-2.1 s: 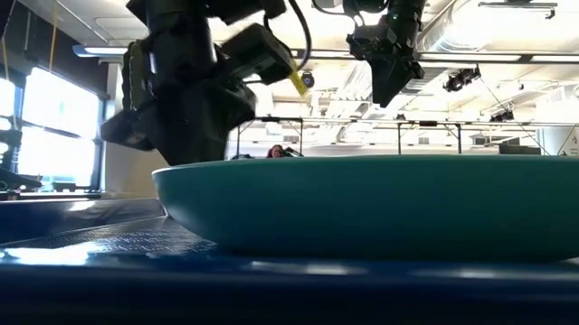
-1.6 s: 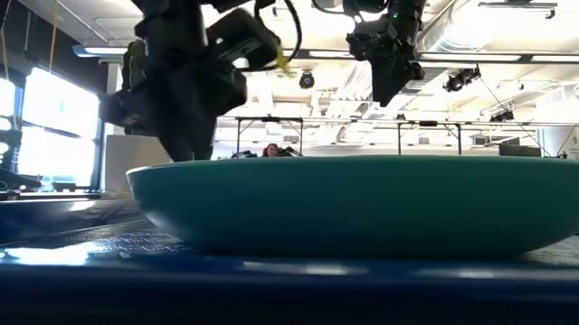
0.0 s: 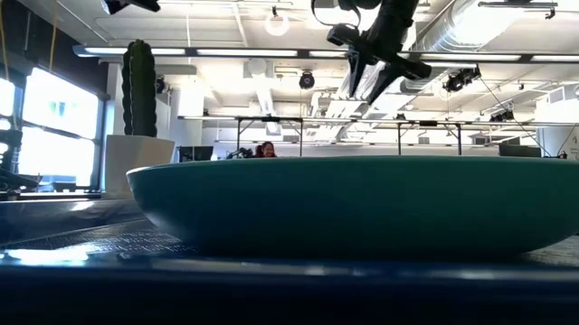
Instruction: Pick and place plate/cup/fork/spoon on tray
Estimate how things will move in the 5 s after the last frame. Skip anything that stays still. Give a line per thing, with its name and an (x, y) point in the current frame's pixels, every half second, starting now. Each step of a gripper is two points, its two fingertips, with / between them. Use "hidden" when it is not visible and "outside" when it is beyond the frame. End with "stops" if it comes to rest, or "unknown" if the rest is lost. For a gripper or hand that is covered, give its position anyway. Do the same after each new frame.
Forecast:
robot's left gripper: (159, 10)/(158, 2) (152, 11)/(150, 4) (154, 16)/(153, 10) (156, 27)/(157, 24) (155, 32)/(157, 29) stops
robot's right gripper: (352, 98)/(367, 105) (328, 89)/(344, 99) (313, 71)/(325, 84) (305, 55)/(315, 69) (306, 64)/(318, 77) (296, 90)/(310, 102) (310, 135)/(327, 143) (307, 172)/(327, 178) (309, 199)/(328, 202) (317, 212)/(331, 214) (326, 215)/(328, 215)

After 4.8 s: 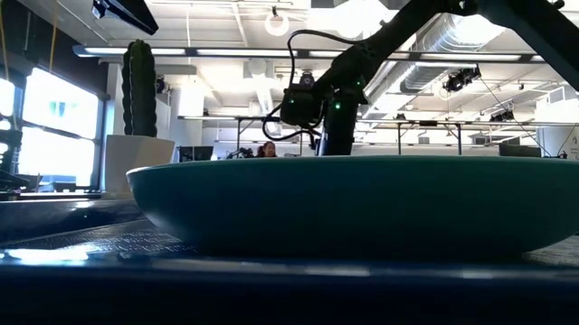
spoon with pinkish handle: hidden hidden hidden hidden (322, 92) (370, 71) (426, 61) (484, 69) (530, 90) (546, 121) hidden
robot's right gripper: (324, 215)/(330, 215) (325, 209)/(327, 209) (314, 193)/(316, 193) (308, 148)/(310, 149) (309, 100)/(310, 101) (355, 89)/(357, 90) (401, 84)/(404, 85) (444, 88)/(447, 89) (484, 111)/(487, 111) (525, 141)/(529, 141) (567, 192)/(572, 192)

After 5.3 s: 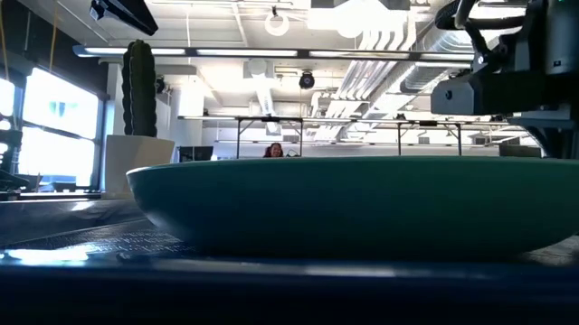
robot's right gripper: outside outside outside outside outside outside outside outside outside (502, 133)/(531, 133) (484, 54)/(508, 58)

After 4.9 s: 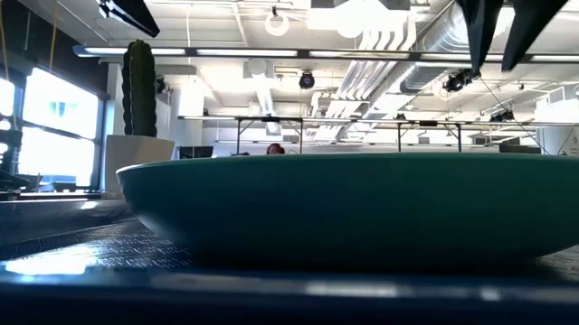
green translucent cup: hidden hidden hidden hidden hidden hidden hidden (463, 88) (396, 84) (335, 81) (328, 95)
robot's left gripper: (158, 35)/(159, 33) (158, 35)/(159, 33) (157, 35)/(159, 33) (157, 36)/(159, 33) (157, 36)/(160, 33) (157, 36)/(160, 33) (157, 36)/(160, 33) (159, 38)/(161, 35) (164, 44)/(165, 42) (168, 50)/(170, 47) (168, 52)/(173, 48)
robot's right gripper: (479, 69)/(503, 72) (518, 9)/(544, 12) outside outside outside outside outside (502, 47)/(502, 47) (389, 49)/(389, 49) (336, 51)/(336, 51) (337, 74)/(337, 74)

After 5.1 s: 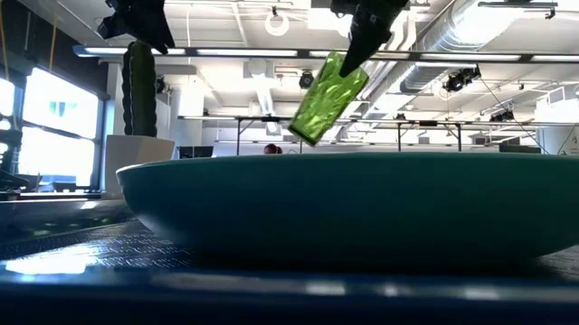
green translucent cup: (328, 98) (342, 123) (356, 147) (355, 152) (350, 152) stops
robot's left gripper: (168, 52)/(173, 47) (168, 50)/(173, 44) (168, 50)/(173, 44) (168, 50)/(173, 44) (168, 50)/(173, 45) (167, 52)/(174, 44) (211, 10)/(211, 1) outside (282, 2)/(280, 1) (309, 43)/(305, 45) (324, 83)/(317, 87)
robot's right gripper: (342, 76)/(342, 76) (362, 110)/(362, 110) (369, 128)/(369, 128) (368, 131)/(367, 131) (367, 127)/(364, 129) (347, 92)/(345, 94) (329, 35)/(331, 39) outside outside (360, 15)/(367, 17) (358, 18)/(364, 20)

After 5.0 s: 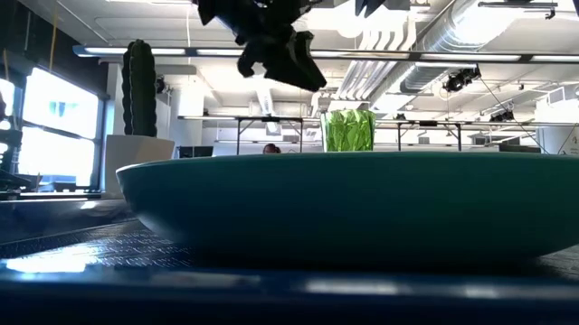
green translucent cup: (348, 152) (348, 152) (348, 152) (339, 151) (324, 142) (309, 133) (266, 116) (219, 101) (198, 92) (187, 98) (185, 125)
robot's left gripper: (324, 83)/(317, 87) (330, 93)/(324, 98) (332, 109)/(324, 116) (331, 125)/(324, 132) (327, 133)/(325, 134) (311, 126)/(311, 126) (268, 88)/(268, 88) (226, 69)/(226, 68) (211, 49)/(211, 48) (197, 51)/(197, 50) (199, 80)/(199, 80)
robot's right gripper: (358, 18)/(364, 20) (358, 18)/(364, 20) (358, 18)/(364, 20) (358, 18)/(364, 20) (358, 18)/(364, 20) (359, 21)/(365, 22) (364, 33)/(370, 33) (367, 40)/(372, 41) (368, 41)/(372, 42) (363, 37)/(368, 39) (360, 32)/(365, 34)

